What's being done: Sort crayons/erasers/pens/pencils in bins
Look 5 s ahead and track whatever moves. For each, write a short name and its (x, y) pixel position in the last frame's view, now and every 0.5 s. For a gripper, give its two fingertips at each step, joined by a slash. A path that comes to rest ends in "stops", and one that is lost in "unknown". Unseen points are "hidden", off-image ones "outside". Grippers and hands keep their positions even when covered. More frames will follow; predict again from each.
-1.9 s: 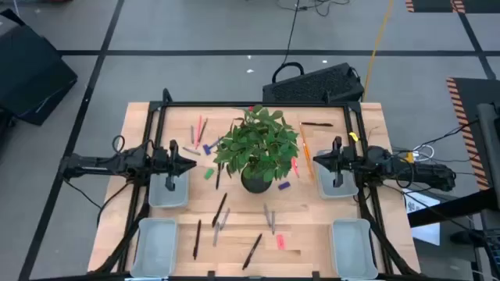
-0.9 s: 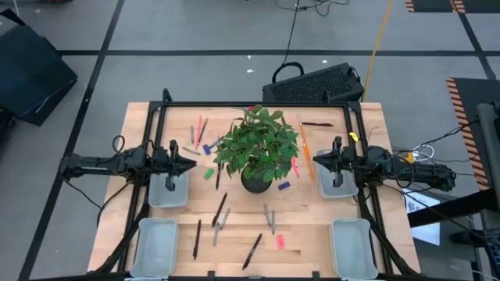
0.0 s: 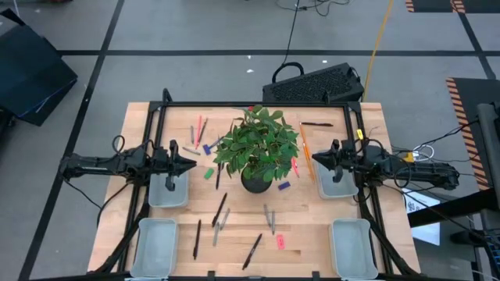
orange pencil: (305, 141) (305, 141) (305, 141) (305, 141) (306, 143) (308, 145) (310, 147) (315, 149) (323, 153) (350, 169) (341, 175)
robot's right gripper: (311, 158)/(311, 158) (312, 140)/(312, 140) (295, 129)/(300, 128) (301, 129)/(307, 128) (303, 130)/(305, 130) (306, 139)/(307, 139) (307, 138)/(307, 138) (304, 134)/(305, 134) (306, 125)/(307, 125) (346, 150)/(347, 150) (336, 160)/(337, 160)

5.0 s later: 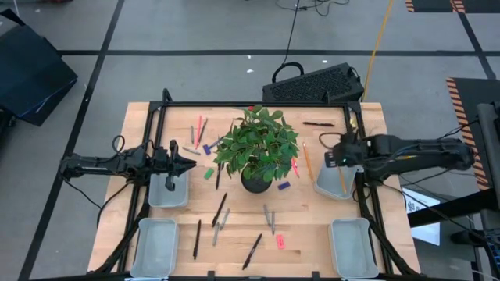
orange pencil: (341, 175) (341, 176) (337, 171) (330, 170) stops
robot's right gripper: (336, 160)/(337, 160) (337, 160)/(338, 160) (335, 155)/(337, 155) (337, 154)/(343, 152) (336, 154)/(343, 153) (297, 129)/(303, 128) (275, 136)/(281, 132) (281, 145)/(287, 142) (274, 144)/(280, 141) (273, 151)/(277, 147) (279, 152)/(279, 152)

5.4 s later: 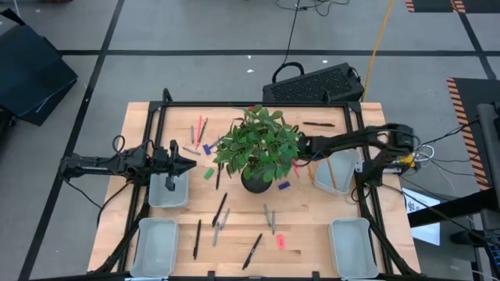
orange pencil: (309, 162) (309, 162) (309, 162) (309, 162) (309, 162) (309, 162) (309, 162) (309, 162) (308, 160) (321, 158) (348, 172)
red pencil: hidden (329, 157) (339, 161) (336, 166) (332, 170) (331, 171) (331, 171) (333, 172) (333, 177) stops
robot's right gripper: (278, 147)/(279, 147) (312, 149)/(313, 149) (345, 165)/(345, 165) (346, 165)/(348, 165) (328, 160)/(335, 158) (299, 137)/(305, 136) (301, 145)/(306, 144) (305, 146)/(306, 146) (303, 145)/(304, 145) (310, 136)/(311, 136) (344, 147)/(345, 147)

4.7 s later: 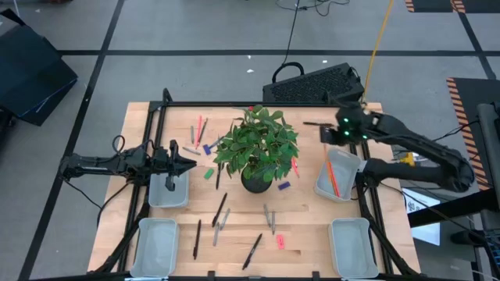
orange pencil: (327, 158) (343, 173) (335, 174) stops
orange pencil: hidden hidden hidden hidden hidden hidden (293, 150) (298, 147) (304, 143) stops
robot's right gripper: (323, 141)/(324, 141) (340, 150)/(340, 150) (329, 156)/(330, 156) (324, 141)/(327, 140) (294, 141)/(297, 140) (288, 145)/(291, 143) (292, 145)/(293, 145) (293, 141)/(293, 141) (308, 147)/(309, 146) (313, 151)/(317, 149) (316, 153)/(317, 153)

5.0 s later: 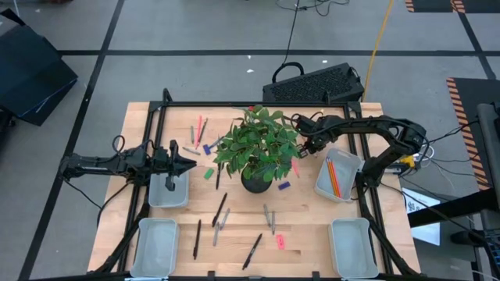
orange pencil: (307, 143) (313, 152) (319, 161) (334, 171) (338, 173) (336, 177) (335, 178) hidden hidden (336, 180) (336, 180)
robot's right gripper: (316, 153)/(317, 153) (312, 151)/(313, 151) (306, 161)/(307, 161) (339, 182)/(340, 181) (348, 182)/(349, 182) (346, 184)/(350, 183) (341, 183)/(346, 182) (344, 186)/(347, 184) (347, 181)/(352, 179) (335, 186)/(341, 183) (313, 167)/(318, 164)

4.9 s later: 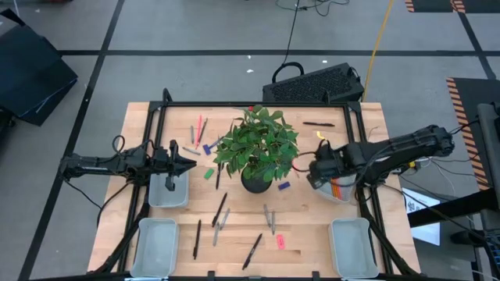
pink pencil: (293, 161) (293, 161) (293, 161) (295, 162) (298, 165) (298, 165) (299, 165) (300, 162) (328, 166) (341, 170) (347, 175)
robot's right gripper: (320, 171)/(325, 168) (291, 163)/(295, 160) (293, 163)/(297, 160) (300, 168)/(301, 167) (306, 173)/(307, 172) (305, 173)/(306, 172) (302, 172)/(303, 171) (299, 165)/(299, 165) (331, 174)/(332, 174) (347, 180)/(348, 180) (344, 179)/(347, 179)

